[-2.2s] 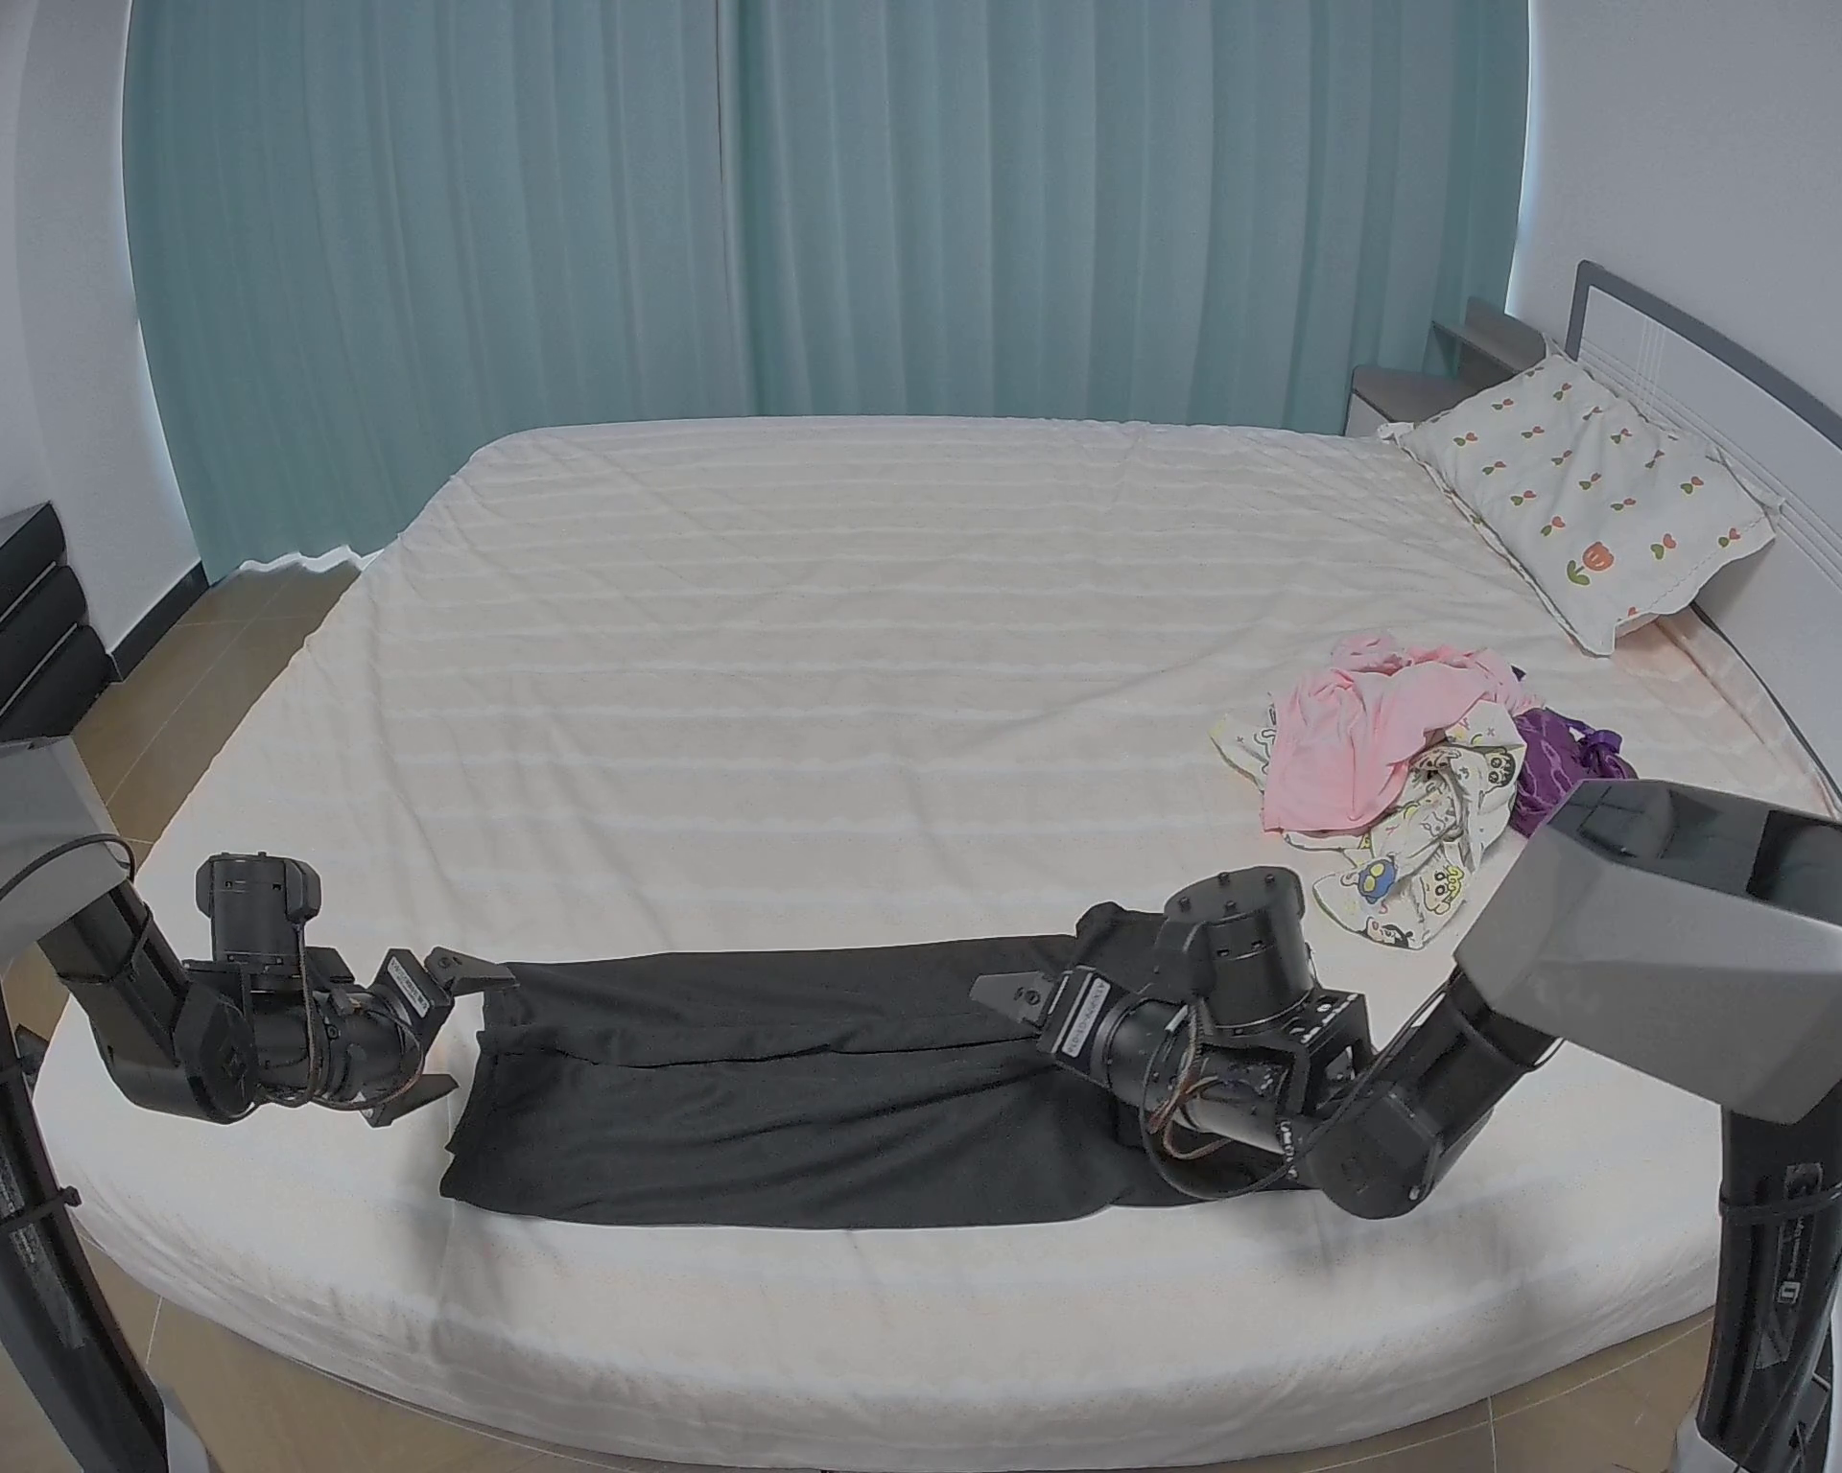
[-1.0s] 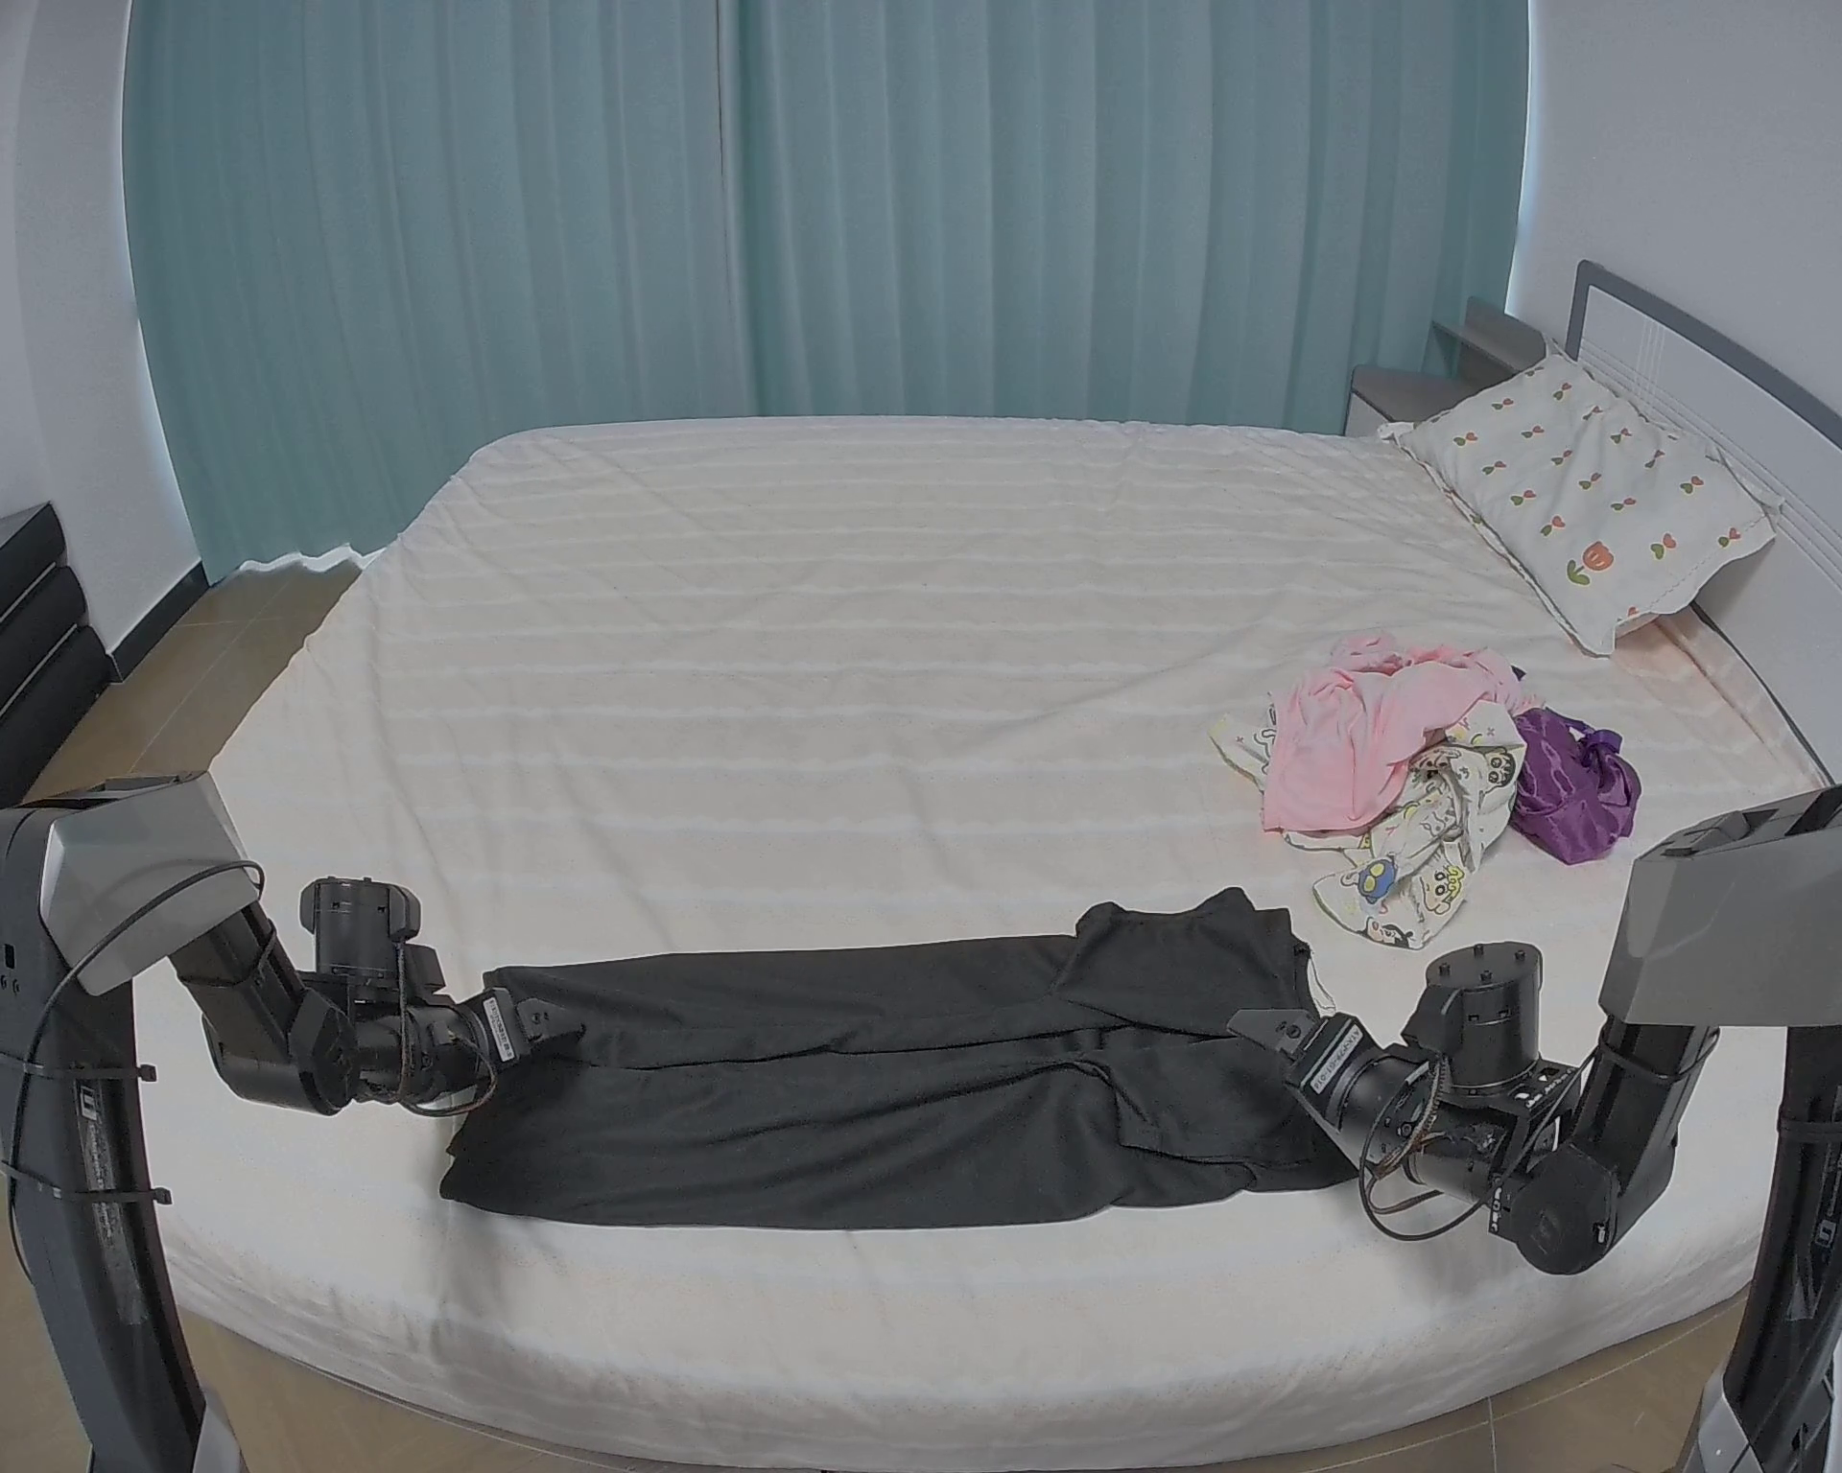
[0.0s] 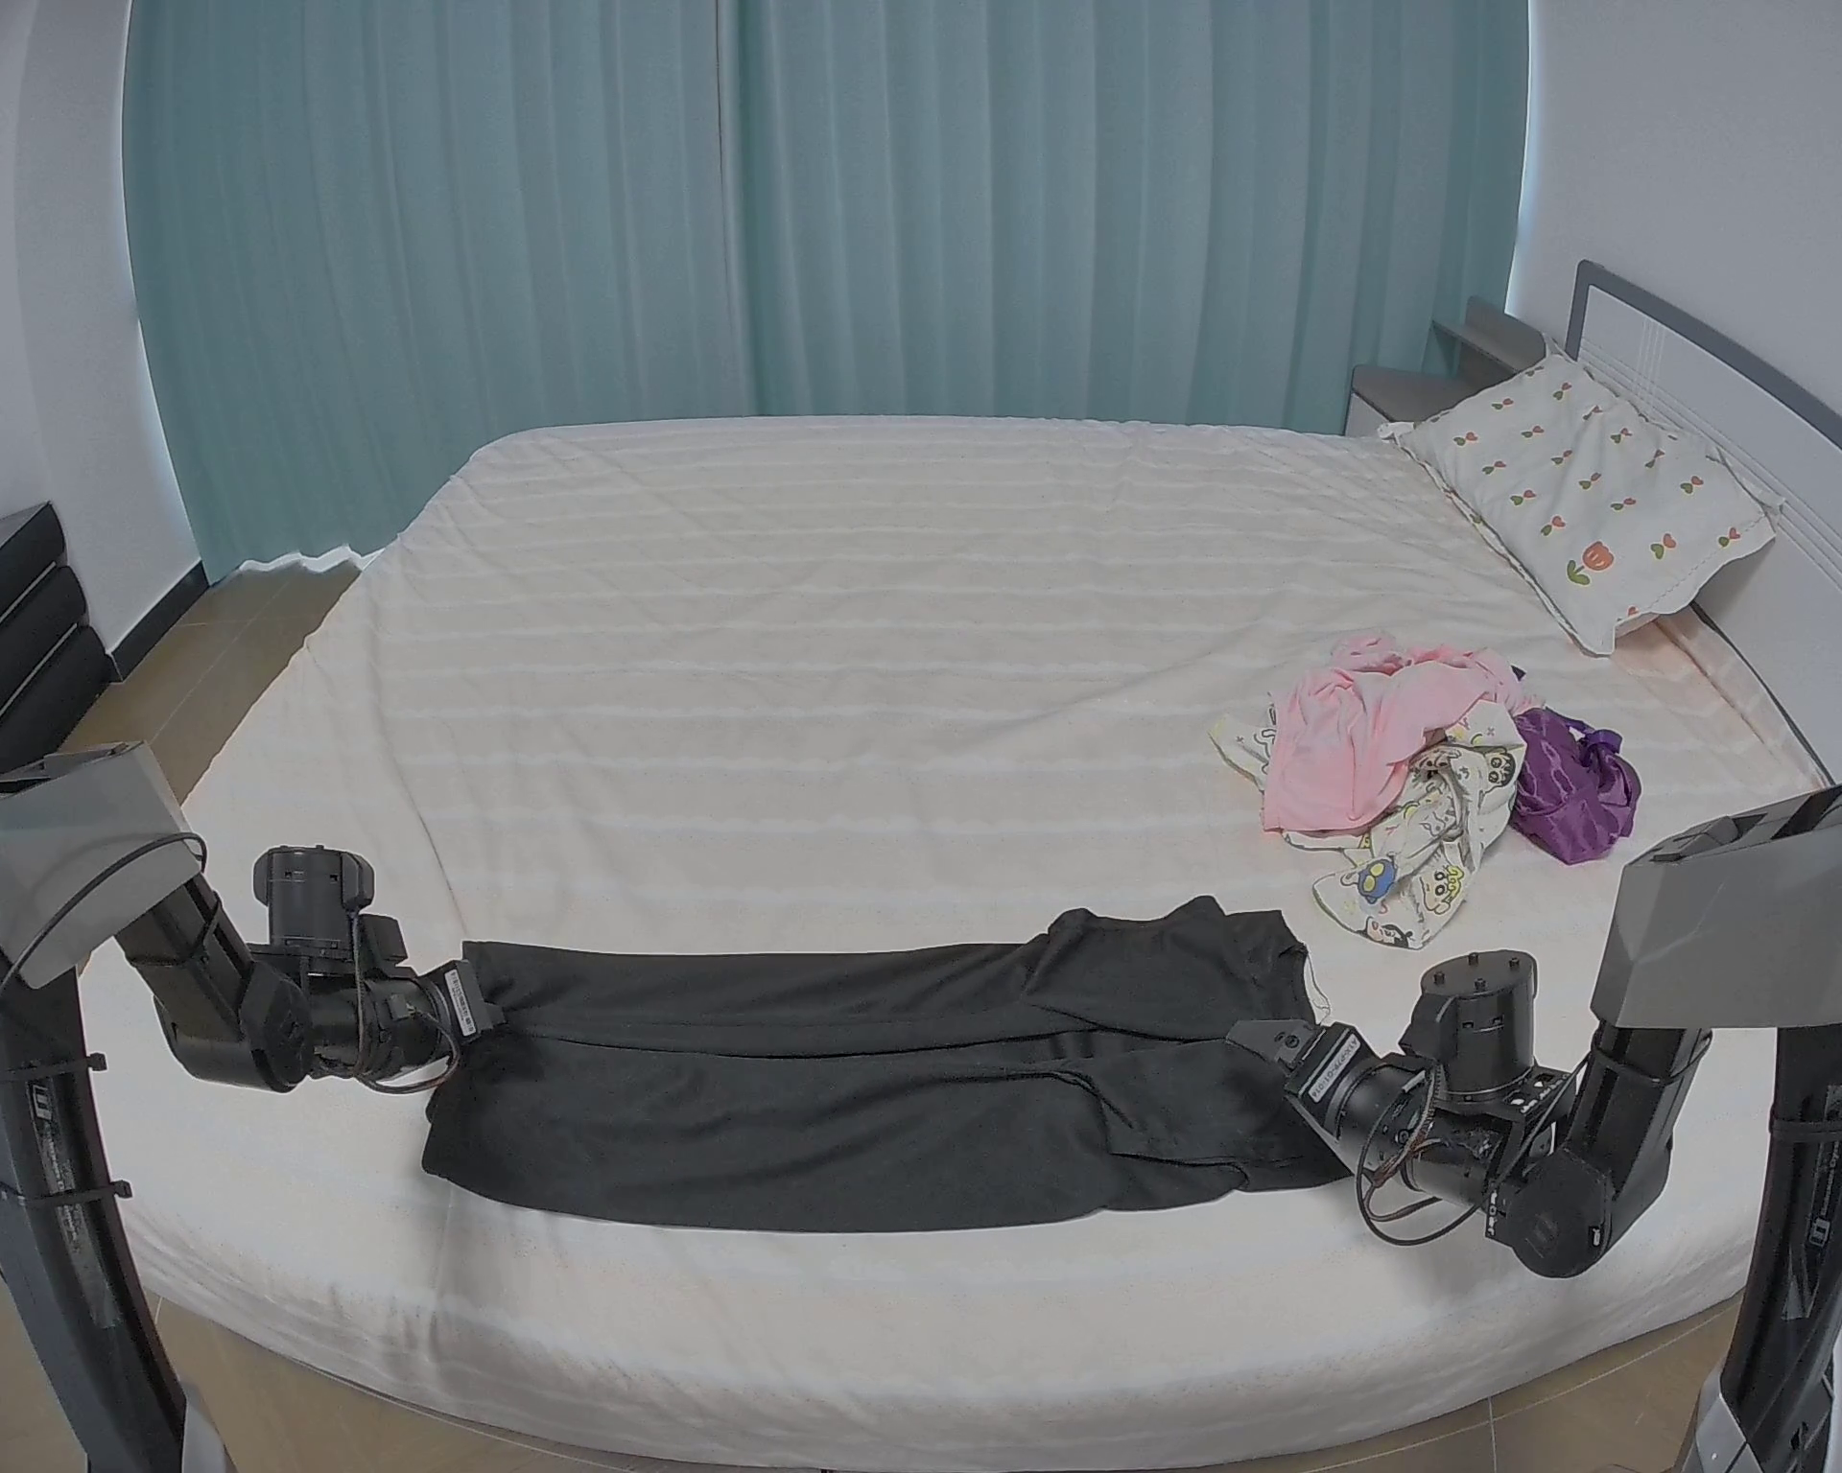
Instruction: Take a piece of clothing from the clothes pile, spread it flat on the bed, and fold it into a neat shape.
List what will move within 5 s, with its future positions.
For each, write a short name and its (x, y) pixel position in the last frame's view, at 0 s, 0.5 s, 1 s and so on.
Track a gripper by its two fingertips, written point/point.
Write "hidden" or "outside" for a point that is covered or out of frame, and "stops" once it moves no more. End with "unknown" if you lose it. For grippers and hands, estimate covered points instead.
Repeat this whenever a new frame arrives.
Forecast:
black garment: (895, 1076) (876, 1071) (881, 1076) (881, 1076) (875, 1076) (856, 1071) (817, 1070) (832, 1073) (864, 1070) (820, 1076) (752, 1080)
robot's left gripper: (487, 1020)/(496, 1016) (450, 1009)/(458, 1005) (438, 1050)/(518, 1012) (464, 1072)/(528, 1052) (463, 1043)/(471, 1041) (430, 1026)/(438, 1023) (391, 1014)/(398, 1010) (450, 1021)/(459, 1018) (562, 1002)/(572, 998) (632, 1002)/(643, 999) (720, 1002)/(731, 999)

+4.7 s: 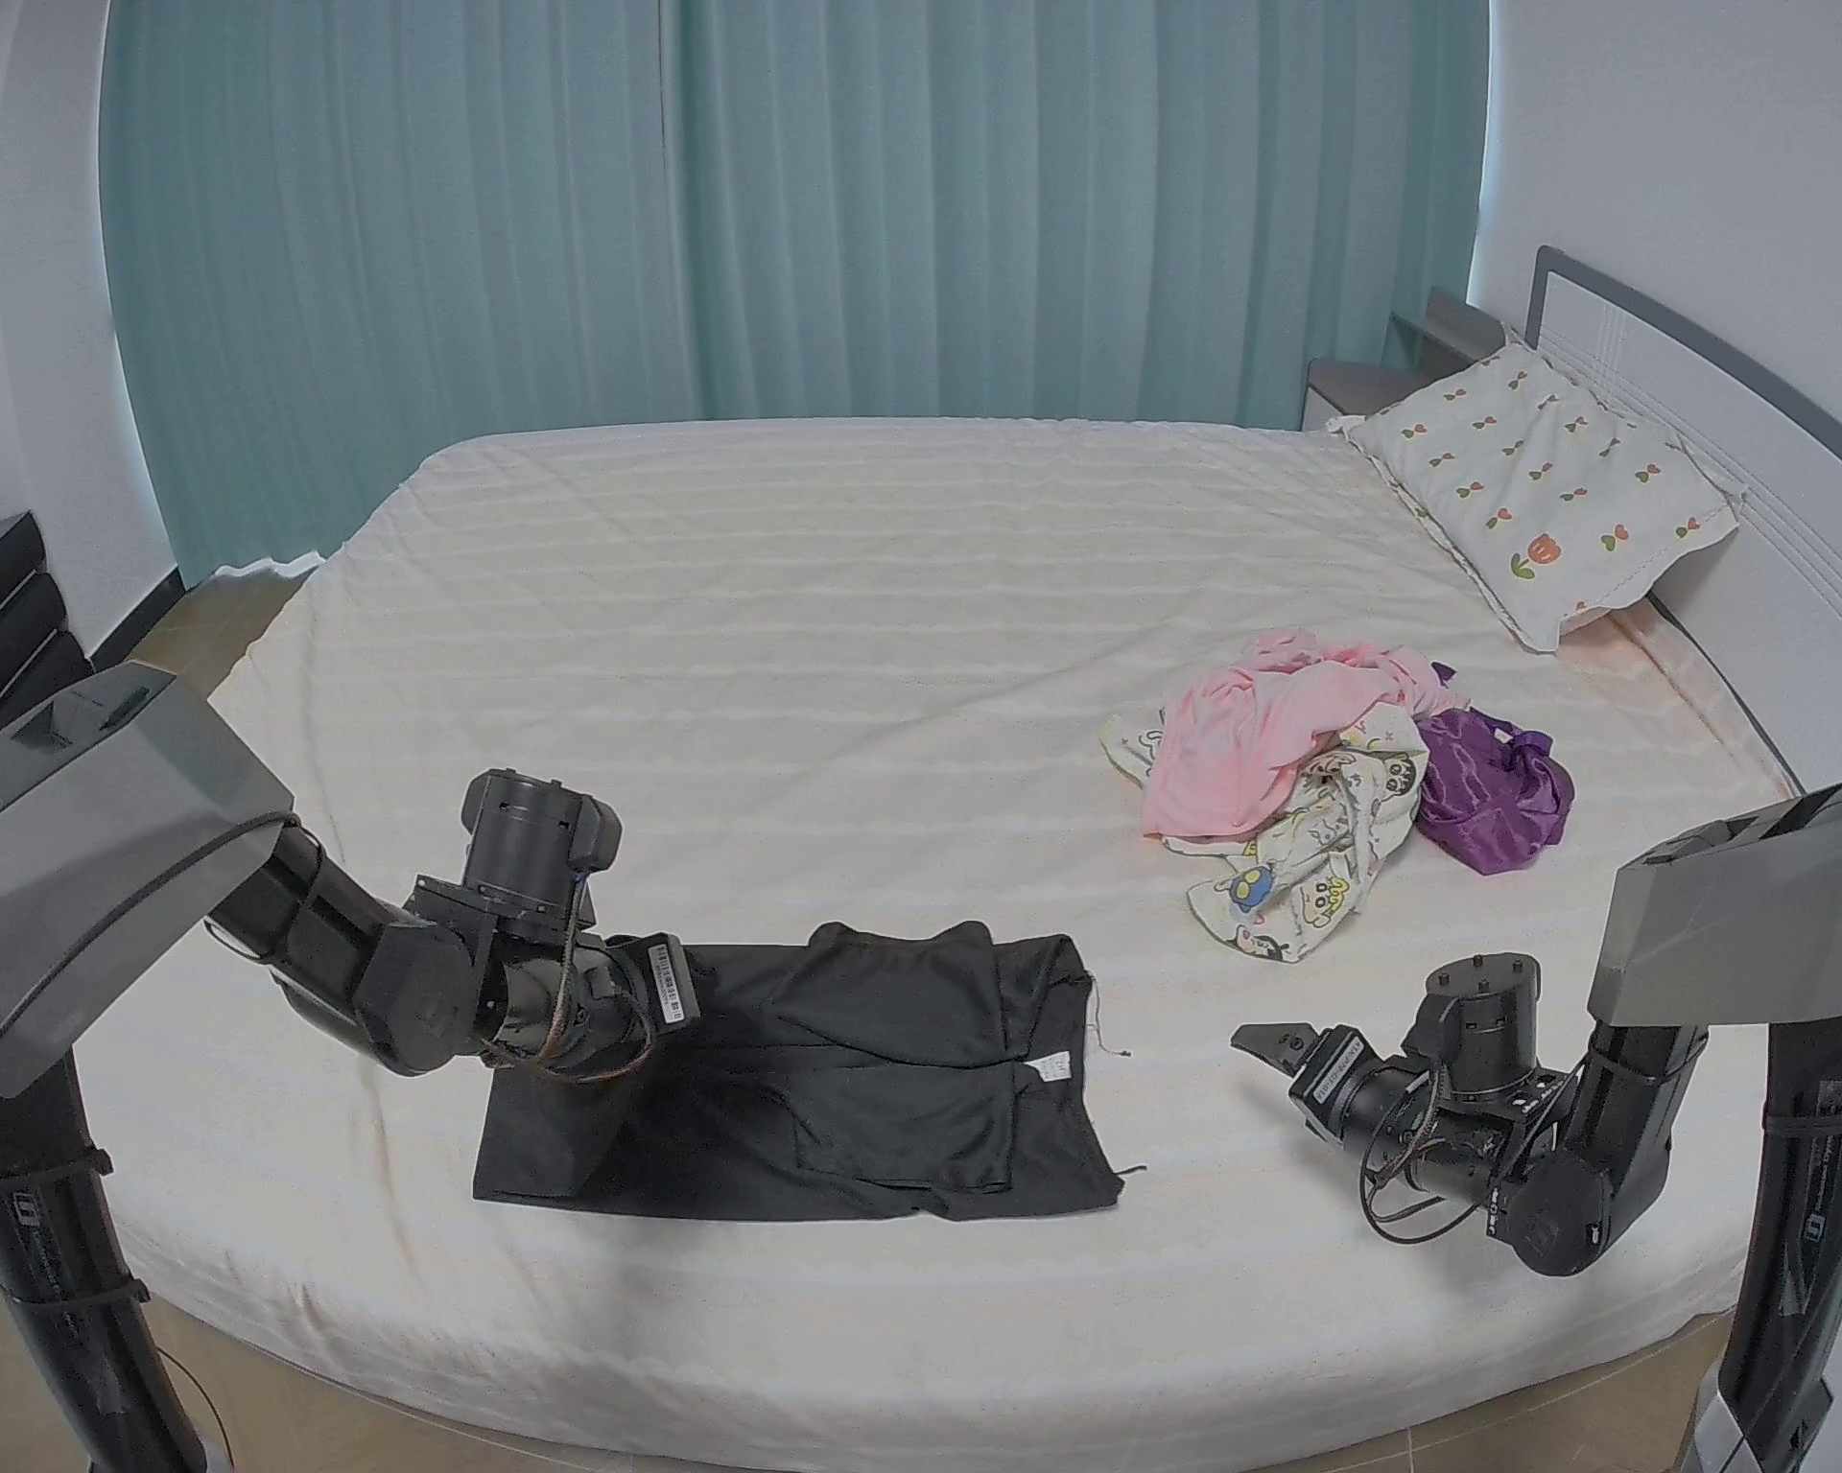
black garment: (803, 1079) (718, 1080) (651, 1082) (652, 1081) (653, 1080) (655, 1075) (661, 1058) (709, 1047) (832, 1050) (952, 1057) (977, 1065)
robot's left gripper: (657, 1006)/(668, 1002) (766, 994)/(778, 990) (767, 1014)/(814, 1000) (795, 1006)/(910, 919) (736, 1039)/(840, 938) (627, 1167)/(721, 1062) (604, 1188)/(692, 1077) (584, 1167)/(658, 1048) (568, 1159)/(637, 1038) (554, 1153)/(615, 1027) (559, 1154)/(616, 1026)
robot's right gripper: (1242, 1034)/(1312, 1115) (1243, 1034)/(1312, 1115) (1241, 1037)/(1311, 1119) (1240, 1044)/(1310, 1124) (1239, 1047)/(1309, 1128) (1236, 1048)/(1307, 1128) (1239, 1055)/(1310, 1135) (1237, 1055)/(1308, 1134) (1194, 1026)/(1273, 1099) (1106, 926)/(1204, 990) (1064, 902)/(1165, 963)

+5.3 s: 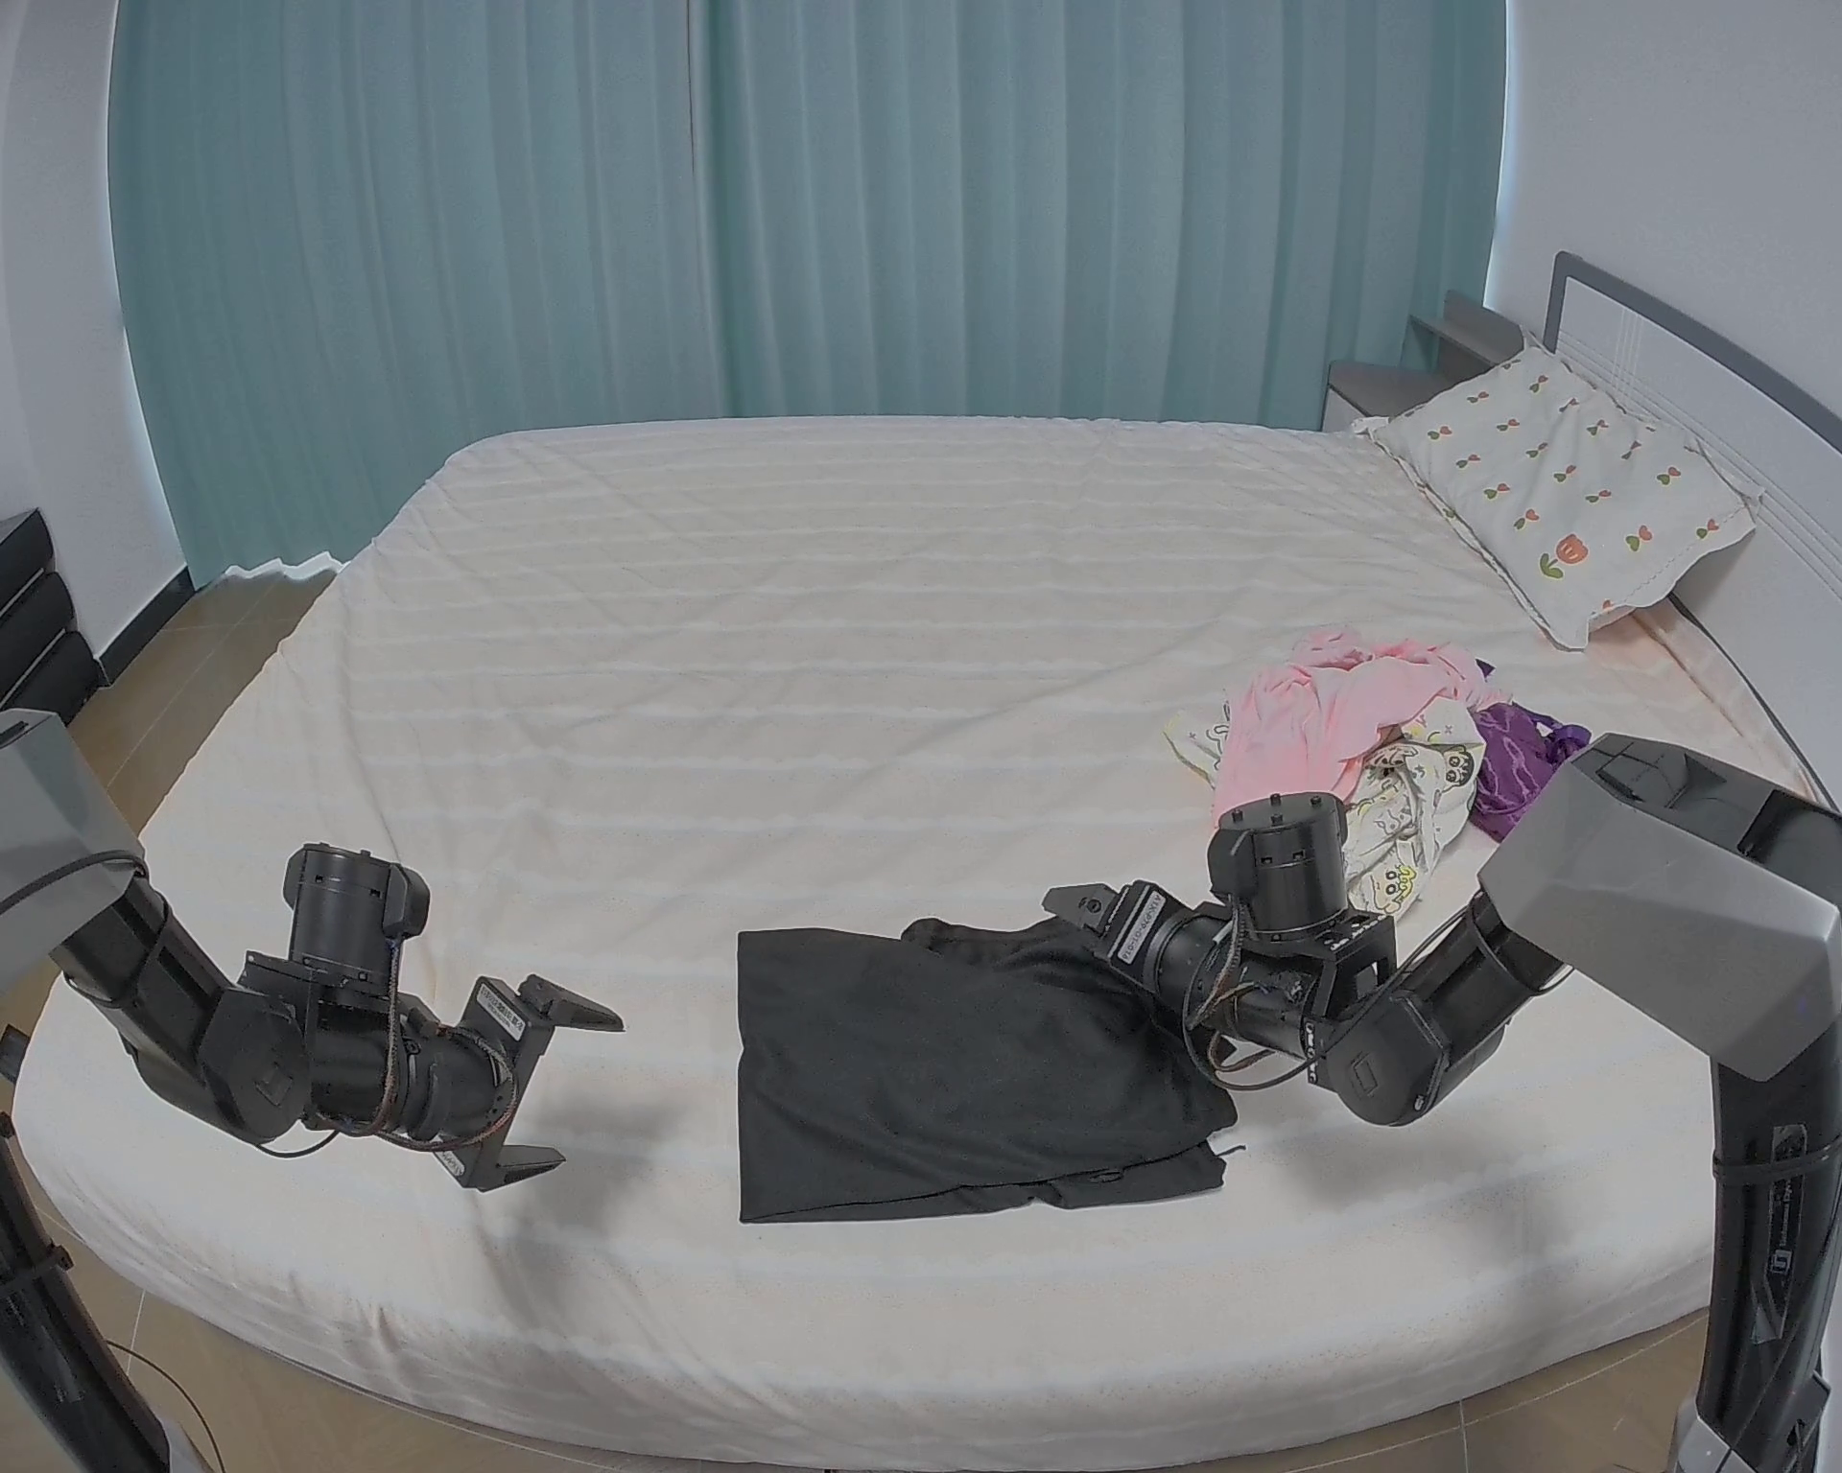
robot's right gripper: (1056, 898)/(1154, 964) (1008, 911)/(1107, 974) (978, 914)/(1078, 974) (1086, 844)/(1173, 912) (1081, 891)/(1172, 945) (1136, 936)/(1143, 940) (1169, 922)/(1179, 929) (1161, 924)/(1245, 983) (1178, 1025)/(1266, 1075) (1195, 1088)/(1203, 1092) (1218, 1126)/(1223, 1128)

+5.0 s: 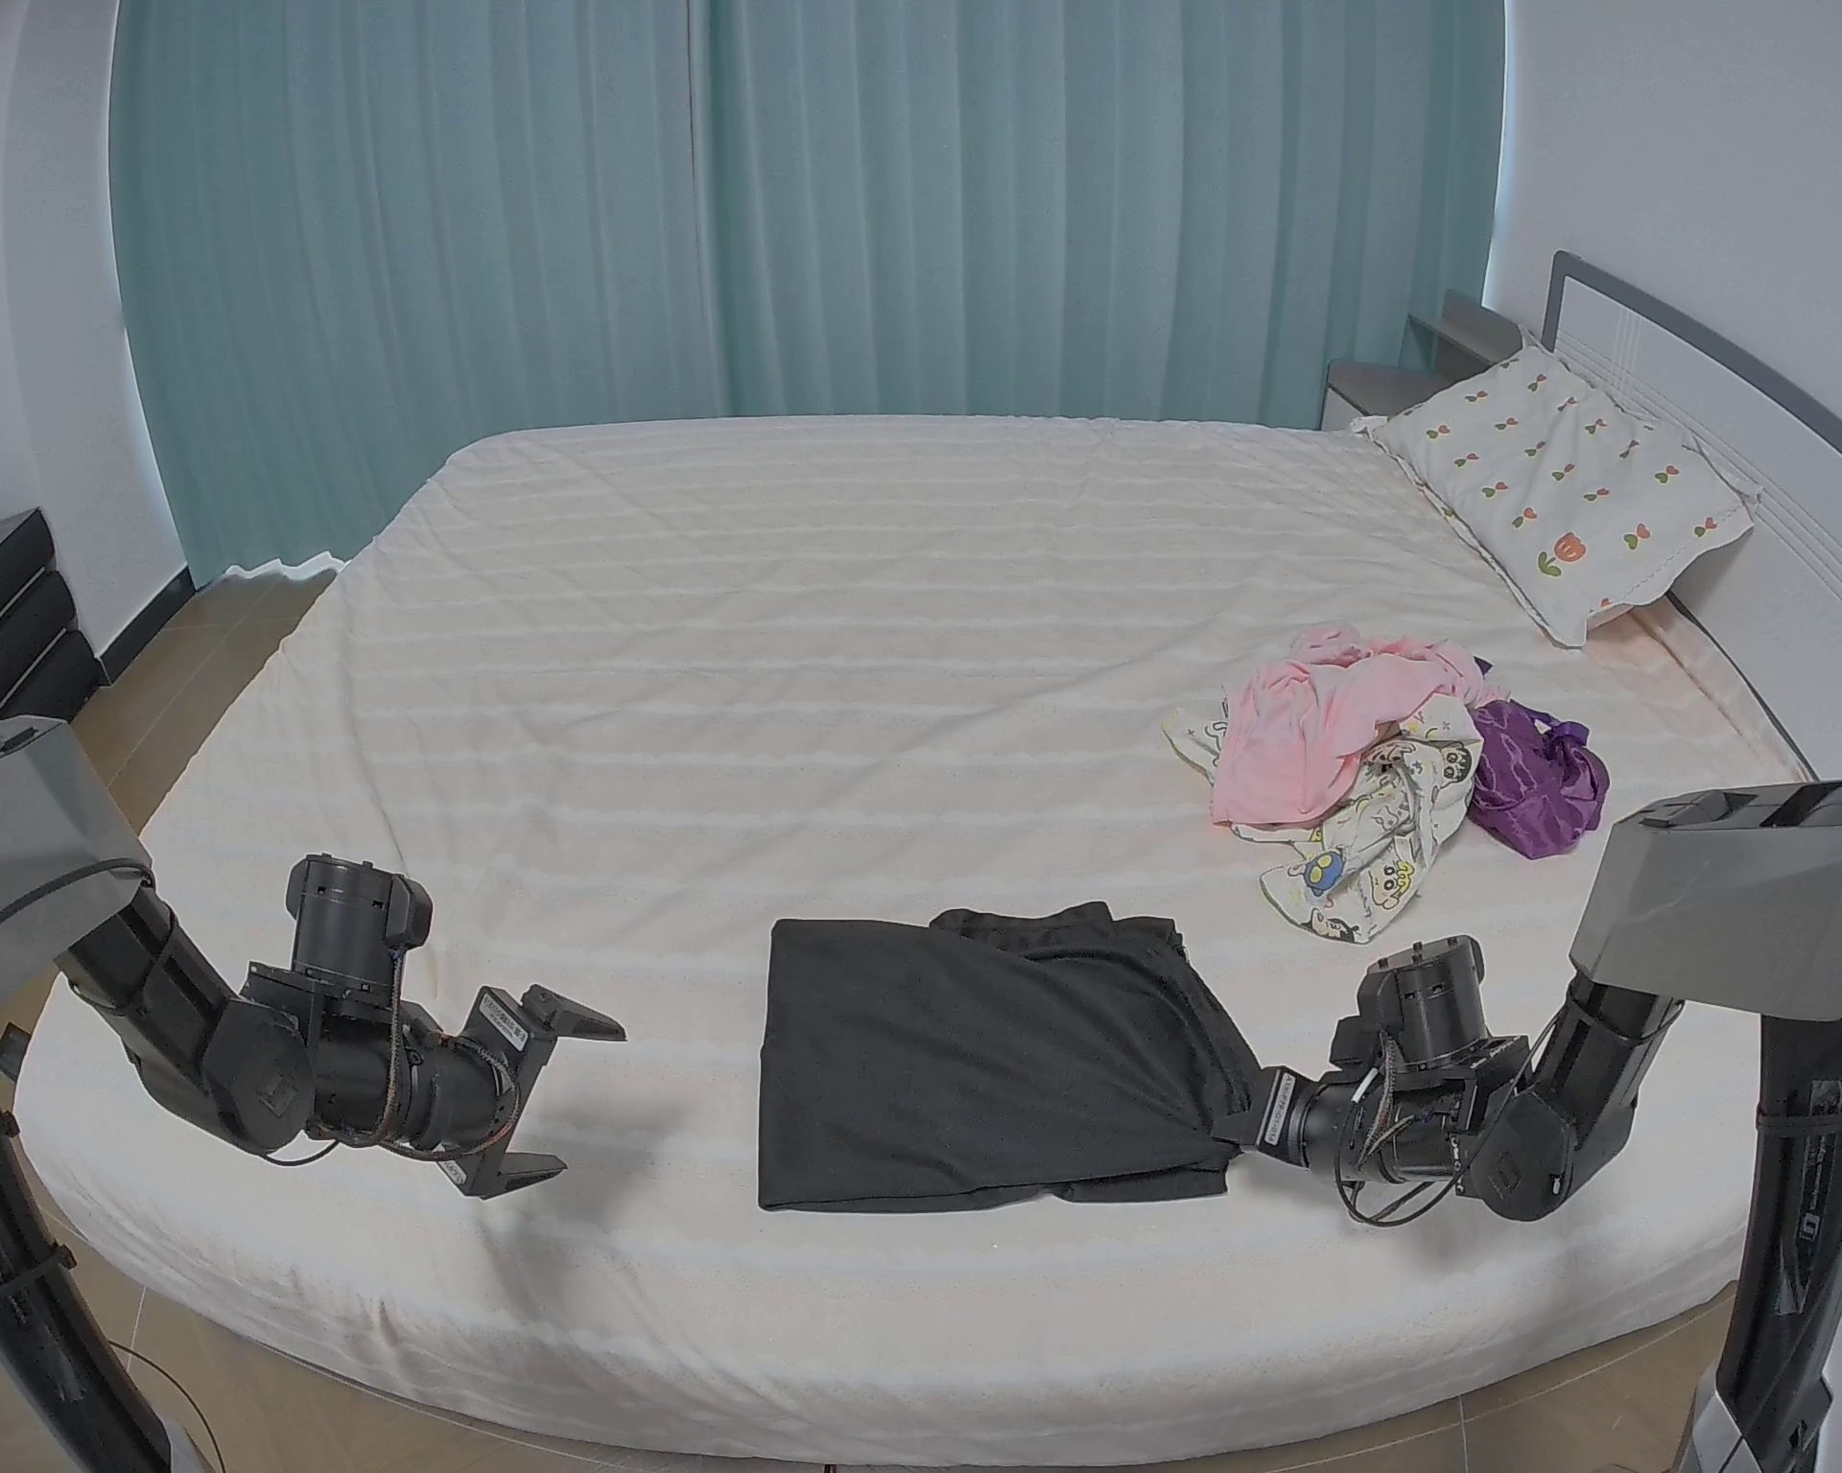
robot's left gripper: (561, 1160)/(619, 1034) (561, 1160)/(619, 1034) (561, 1161)/(619, 1035) (560, 1161)/(619, 1036) (561, 1162)/(620, 1036) (561, 1161)/(620, 1036) (561, 1161)/(620, 1035) (610, 1088)/(685, 973) (724, 1047)/(833, 983) (768, 1065)/(878, 1007) (774, 1056)/(890, 999)
robot's right gripper: (1218, 1126)/(1223, 1128) (1172, 1037)/(1258, 1080) (1129, 885)/(1211, 939) (1120, 909)/(1166, 938) (1156, 916)/(1160, 918) (1175, 896)/(1180, 898) (1183, 898)/(1214, 920) (1179, 949)/(1257, 1000) (1136, 996)/(1219, 1032) (1081, 1009)/(1168, 1038) (1073, 1010)/(1160, 1038)

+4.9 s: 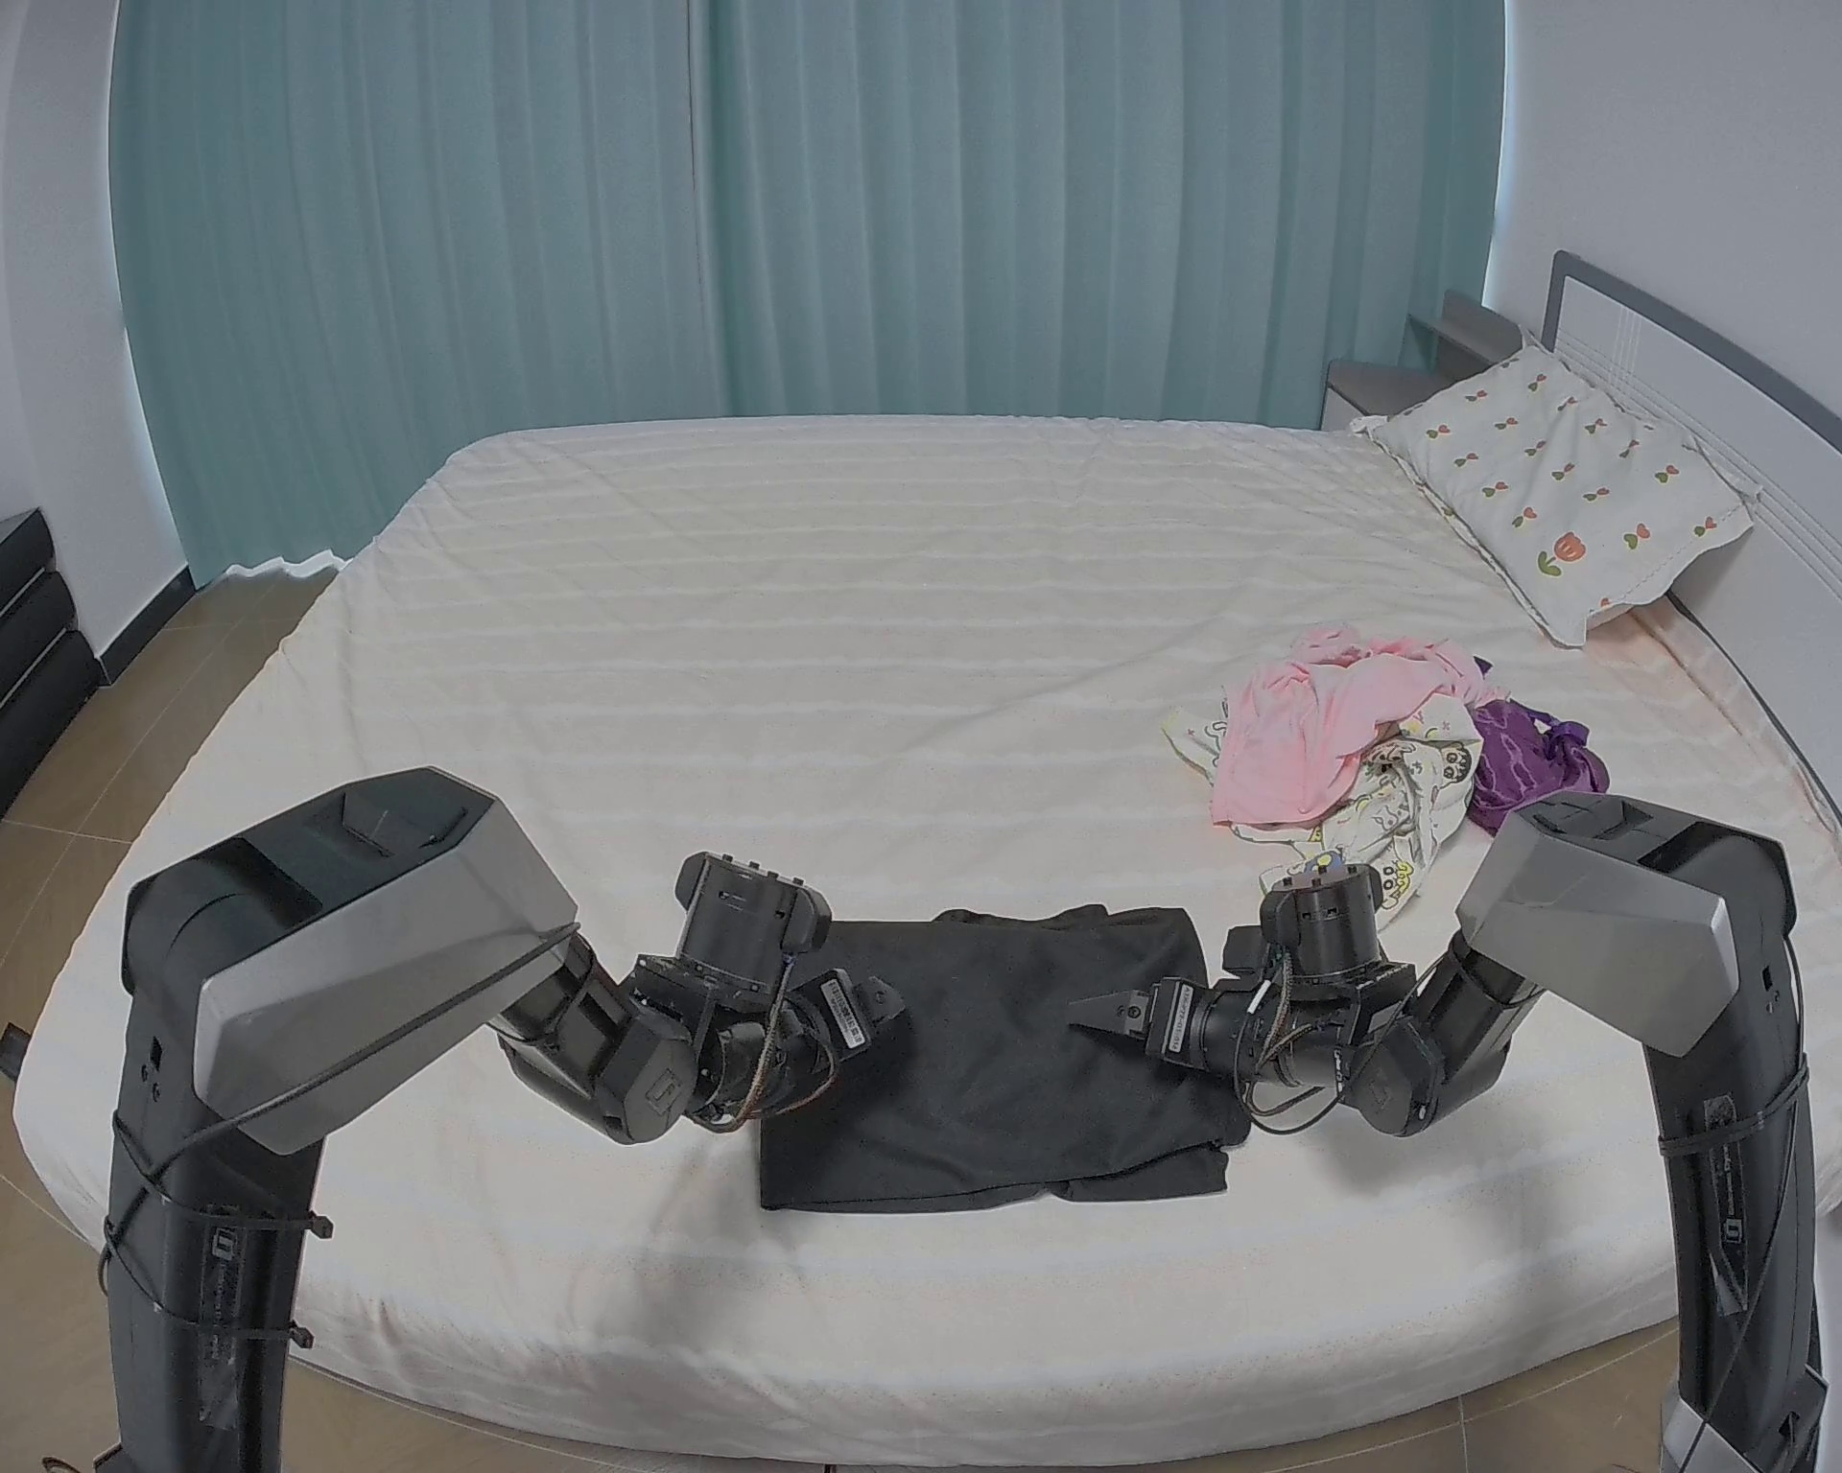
robot's left gripper: (776, 1062)/(891, 1005) (771, 1053)/(888, 997) (759, 1027)/(880, 968) (761, 1038)/(881, 990) (776, 1051)/(895, 1008) (797, 1046)/(898, 1011) (829, 1035)/(839, 1032) (815, 1043)/(845, 1033) (781, 1047)/(904, 1003) (795, 1038)/(916, 994) (839, 1036)/(894, 1017)
robot's right gripper: (1073, 1010)/(1160, 1038) (1074, 1008)/(1160, 1037) (1075, 1008)/(1160, 1037) (1075, 1008)/(1161, 1037) (1072, 1004)/(1158, 1034) (1084, 1005)/(1140, 1024) (1101, 1010)/(1110, 1013) stops

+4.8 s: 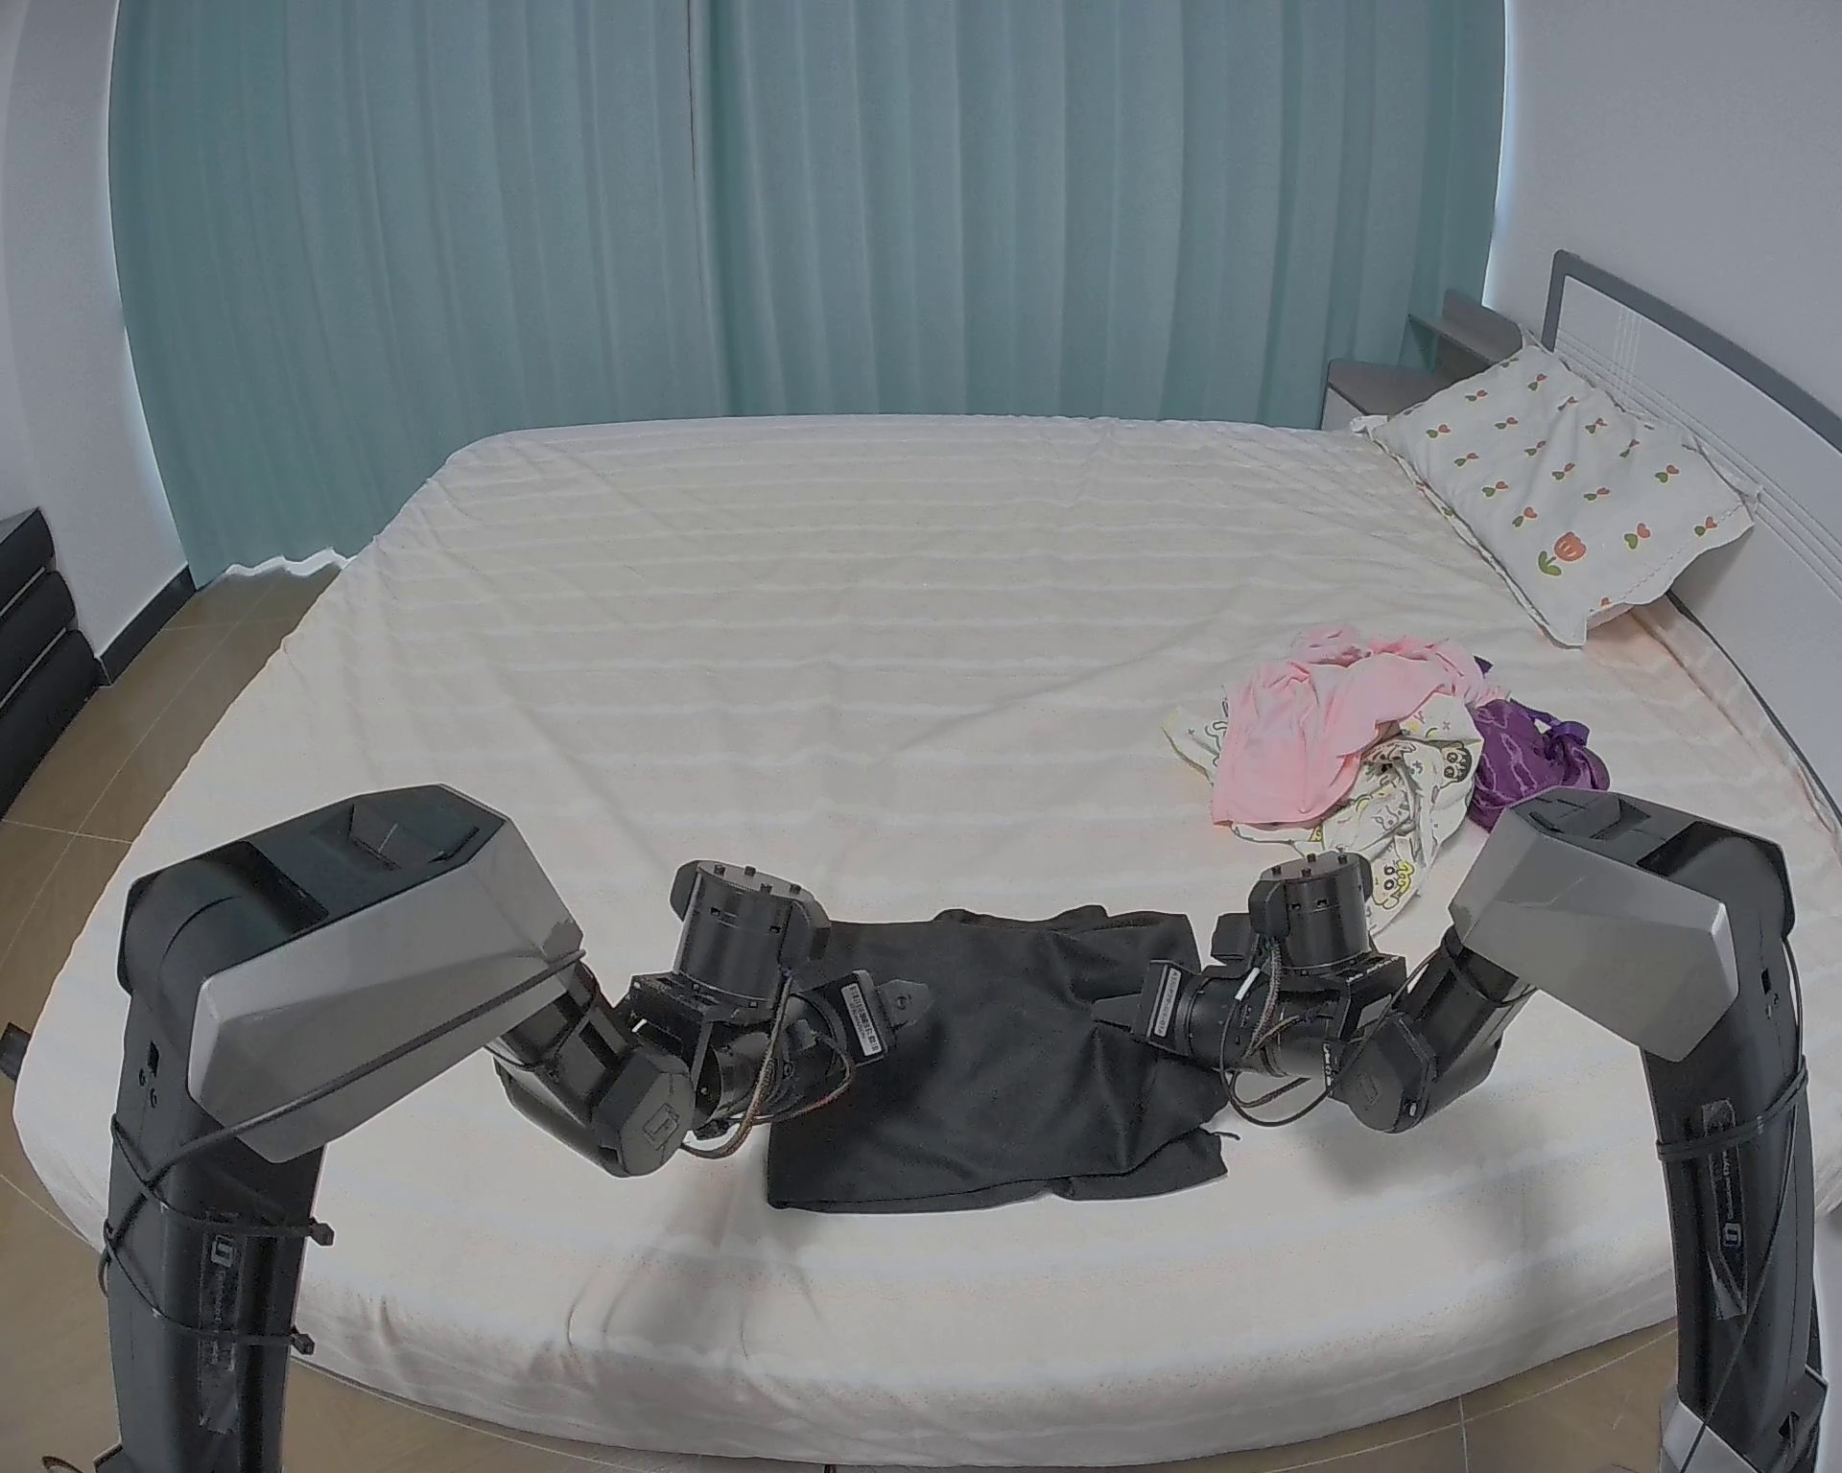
black garment: (1001, 1059) (1007, 1056) (1025, 1053) (1053, 1056) (1089, 1065) (1098, 1077) (1101, 1089) (1102, 1099) (1098, 1098) stops
robot's left gripper: (802, 1040)/(919, 996) (859, 1028)/(867, 1025) (860, 997)/(868, 993) (884, 980)/(893, 975) (909, 993)/(918, 988) (916, 1015)/(926, 1010) (857, 1078)/(934, 1040) (818, 1076)/(931, 1013) (869, 981)/(876, 976) (848, 973)/(882, 946) (785, 1022)/(873, 947)
robot's right gripper: (1100, 1006)/(1108, 1010) (1094, 988)/(1102, 992) (1124, 964)/(1131, 970) (1166, 970)/(1173, 977) (1204, 973)/(1210, 980) (1212, 975)/(1218, 982) (1181, 991)/(1243, 1033) (1220, 967)/(1288, 1026) (1224, 945)/(1283, 1016) (1214, 1016)/(1287, 1061) (1221, 1074)/(1299, 1099)

